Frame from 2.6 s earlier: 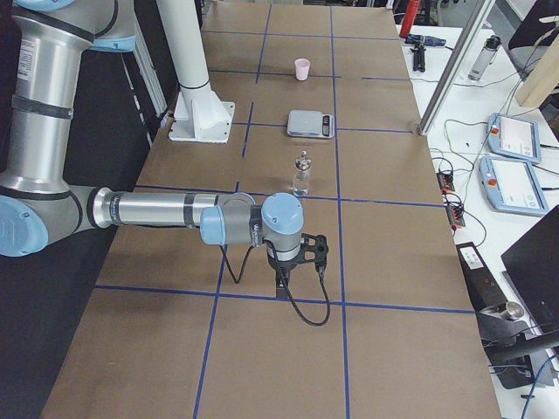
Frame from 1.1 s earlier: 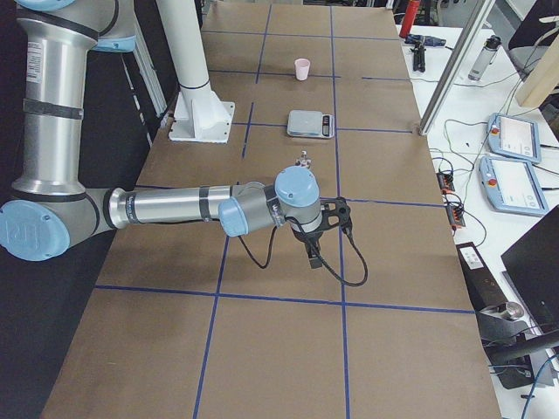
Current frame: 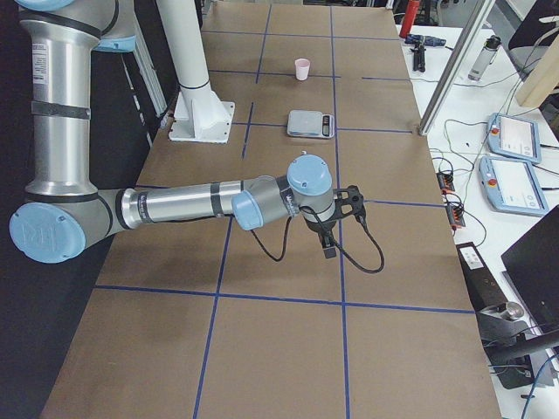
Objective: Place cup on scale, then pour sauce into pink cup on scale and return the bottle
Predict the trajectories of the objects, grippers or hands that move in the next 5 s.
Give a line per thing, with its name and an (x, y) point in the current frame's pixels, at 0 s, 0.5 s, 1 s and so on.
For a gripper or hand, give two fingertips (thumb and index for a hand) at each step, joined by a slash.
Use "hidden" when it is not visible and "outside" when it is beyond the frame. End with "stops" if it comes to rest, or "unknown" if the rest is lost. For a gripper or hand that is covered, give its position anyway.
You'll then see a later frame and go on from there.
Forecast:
pink cup: (302, 69) (302, 69) (302, 69) (302, 69) (302, 69) (303, 70) (308, 75) (313, 89) (318, 103) (314, 106) (312, 108)
left gripper (far arm): outside outside (302, 54)/(301, 50) (301, 59)/(301, 54) (301, 63)/(301, 59) (302, 62)/(302, 60) (308, 66)/(308, 63) (313, 80)/(313, 78) (318, 94)/(318, 92) (315, 97)/(315, 95) (312, 100)/(312, 97)

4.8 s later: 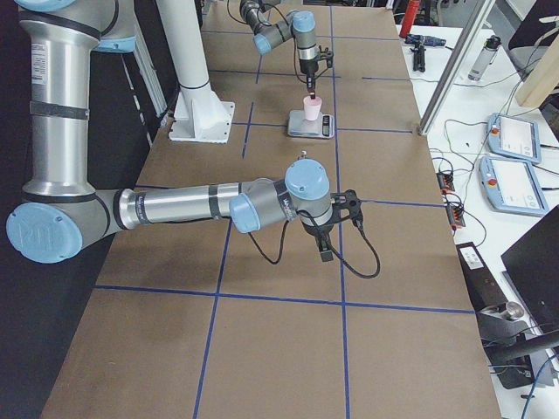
right gripper (near arm): (328, 261)/(327, 254) (328, 261)/(327, 254) (326, 247)/(325, 240) (325, 232)/(323, 224) (310, 199)/(310, 189) (293, 164)/(296, 152) (287, 158)/(291, 144) (287, 172)/(290, 155) (287, 186)/(290, 166) (290, 191)/(293, 171) (293, 191)/(296, 172)
left gripper (far arm): (313, 100)/(313, 97) (312, 102)/(312, 96) (316, 88)/(319, 79) (321, 71)/(328, 60) outside outside outside outside outside outside outside

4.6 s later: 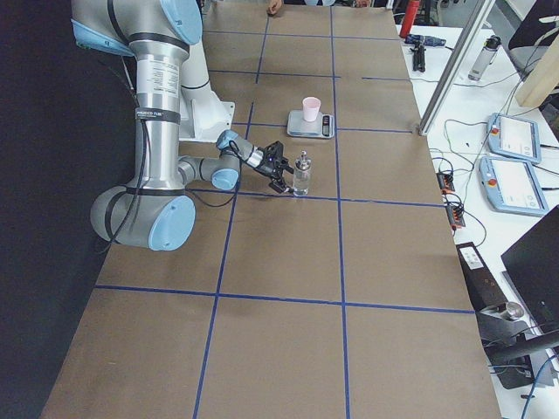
clear glass sauce bottle with metal spout: (301, 175) (301, 175) (301, 175) (301, 175) (301, 175) (303, 170) (305, 164) (306, 156) (308, 149) (308, 142) (308, 135)
right gripper (near arm): (290, 191)/(293, 172) (293, 191)/(296, 172) (296, 192)/(299, 171) (299, 192)/(301, 171) (304, 190)/(304, 173) (306, 185)/(305, 169) (307, 178)/(306, 162) (309, 170)/(307, 155) (311, 163)/(308, 148) (313, 155)/(309, 143) (314, 148)/(310, 138)

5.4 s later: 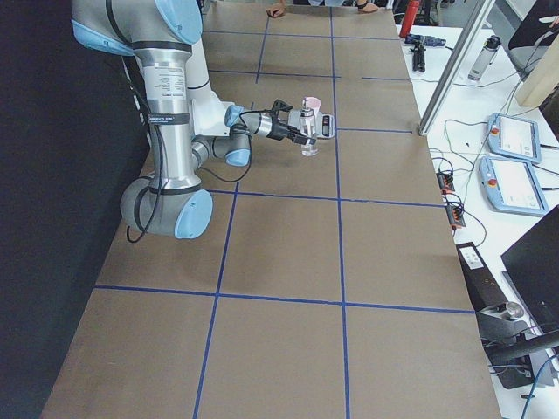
clear glass sauce bottle with metal spout: (308, 130) (311, 123) (314, 118) (318, 115) (319, 115) (320, 115) (320, 116) (322, 116) (323, 115) stops
right gripper (near arm): (314, 142)/(310, 134) (316, 136)/(312, 128) (319, 130)/(314, 124) (322, 126)/(317, 121) (323, 126)/(318, 120) (324, 125)/(319, 120) (324, 124)/(319, 119) (326, 123)/(320, 117) (328, 119)/(320, 116) (329, 113)/(319, 116) (330, 108)/(318, 116)

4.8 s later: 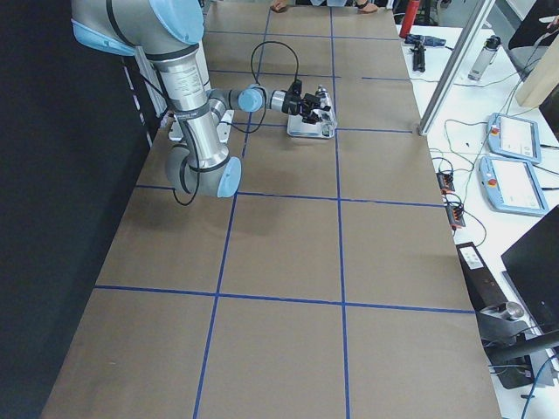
human hand on the left: (287, 7)/(283, 11) outside outside outside outside outside (522, 31)/(519, 37) outside outside outside outside
human hand on the right: (360, 8)/(359, 11) outside outside outside outside outside (549, 29)/(548, 33) outside outside outside outside

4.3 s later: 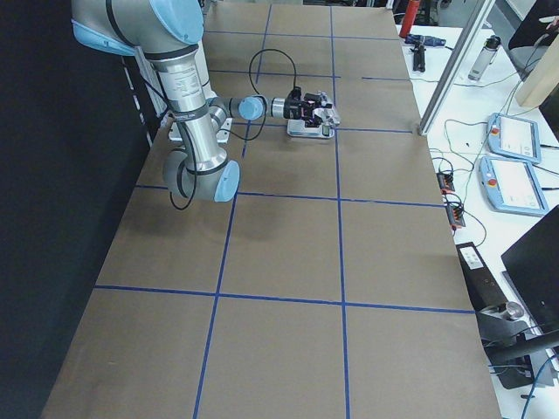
clear glass sauce bottle with metal spout: (328, 112) (322, 111) (317, 110) (312, 118) (307, 130) (303, 146) (302, 164) (303, 168) (303, 173) stops
right gripper (near arm): (332, 106)/(322, 120) (327, 111)/(318, 117) (321, 116)/(315, 114) (316, 128)/(311, 120) (310, 142)/(307, 129) (306, 159)/(304, 144) (304, 176)/(303, 159) (304, 181)/(304, 164) (305, 186)/(304, 168) (304, 188)/(303, 169) (302, 190)/(302, 169)

